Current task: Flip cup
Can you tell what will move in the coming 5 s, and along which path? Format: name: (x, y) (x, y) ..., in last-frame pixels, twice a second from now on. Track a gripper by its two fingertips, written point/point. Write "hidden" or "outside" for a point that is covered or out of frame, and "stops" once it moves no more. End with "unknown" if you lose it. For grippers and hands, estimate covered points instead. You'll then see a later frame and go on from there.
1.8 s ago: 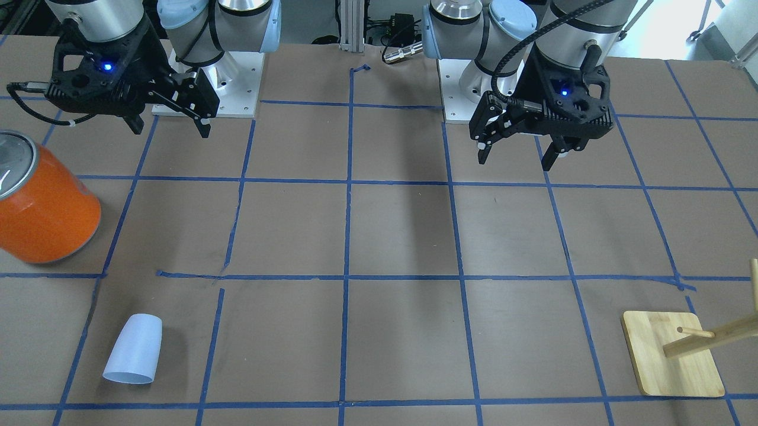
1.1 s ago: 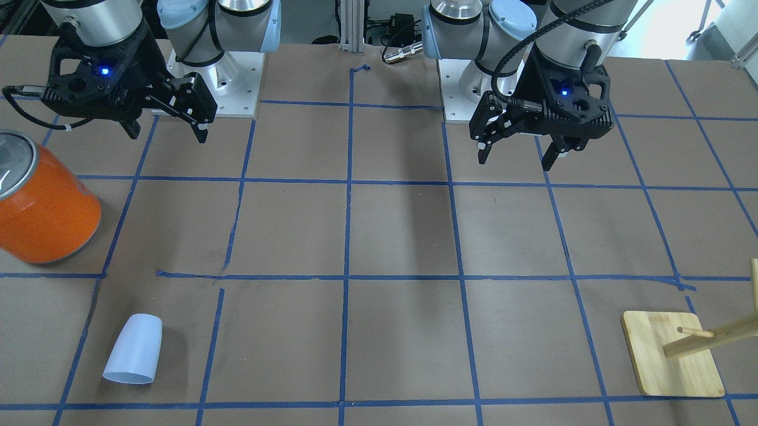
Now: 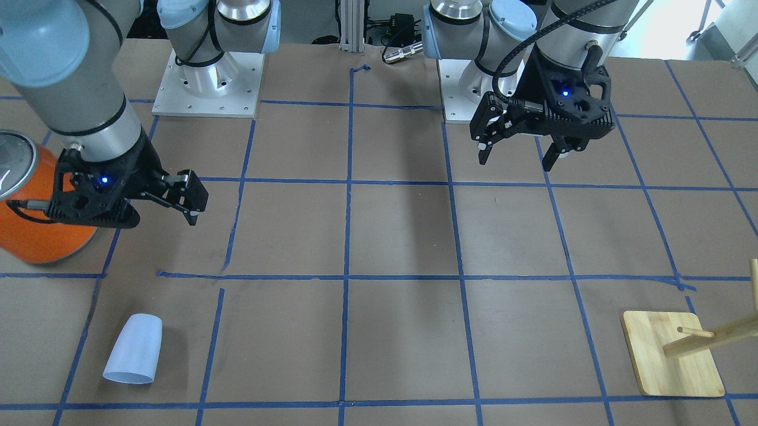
light blue cup: (134, 349) (134, 349) (134, 349) (141, 350) (154, 352) (186, 349) (266, 333) (346, 316) (389, 308) (396, 308) (403, 308)
robot's right gripper: (192, 222)/(131, 218) (151, 298)/(95, 294) (151, 342)/(98, 338) (161, 359)/(112, 355) (166, 364)/(121, 361) (210, 368)/(165, 371) (314, 341)/(277, 366) (382, 307)/(372, 340) (402, 290)/(406, 322) (405, 287)/(411, 318) (405, 282)/(410, 319)

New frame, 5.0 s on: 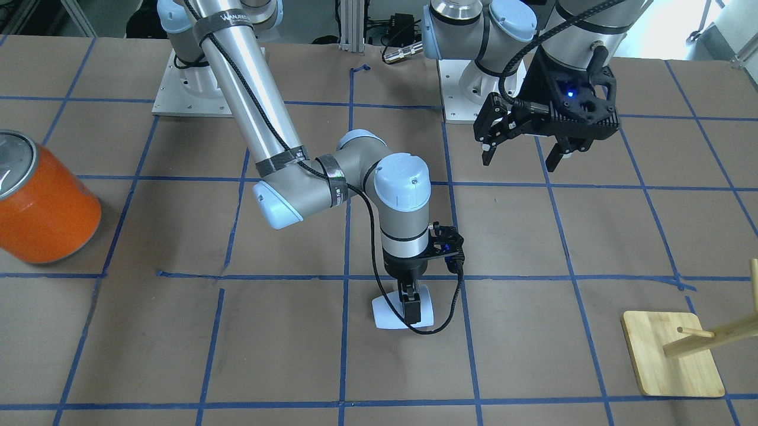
light blue cup: (403, 308) (403, 308) (403, 308) (402, 308) (402, 309) (401, 311) (412, 318) (439, 334) (478, 345) (550, 340) (547, 341)
robot's left gripper: (544, 169)/(486, 163) (553, 173)/(496, 166) (531, 199)/(481, 188) (480, 242)/(440, 231) (444, 274)/(412, 264) (422, 293)/(396, 283) (392, 292)/(387, 290) (397, 299)/(395, 298) (466, 330)/(463, 330) (539, 320)/(536, 320) (543, 320)/(540, 320)
robot's right gripper: (405, 282)/(410, 319) (375, 283)/(358, 324) (263, 265)/(212, 298) (157, 183)/(84, 195) (172, 166)/(104, 171) (182, 163)/(117, 167) (189, 154)/(127, 153) (207, 150)/(144, 151) stops

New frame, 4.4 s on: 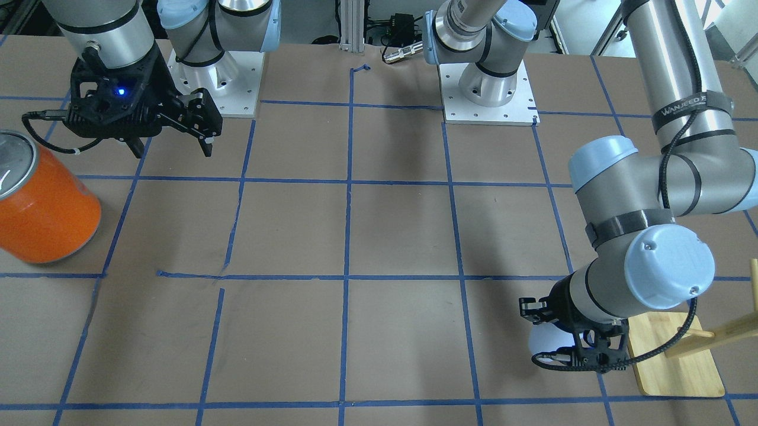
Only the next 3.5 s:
robot's left gripper: (534, 320)/(531, 320) (544, 320)/(541, 320) (537, 319)/(533, 319) (550, 318)/(520, 317) (566, 303)/(511, 299) (553, 238)/(493, 231) (536, 197)/(478, 190) (528, 189)/(471, 185)

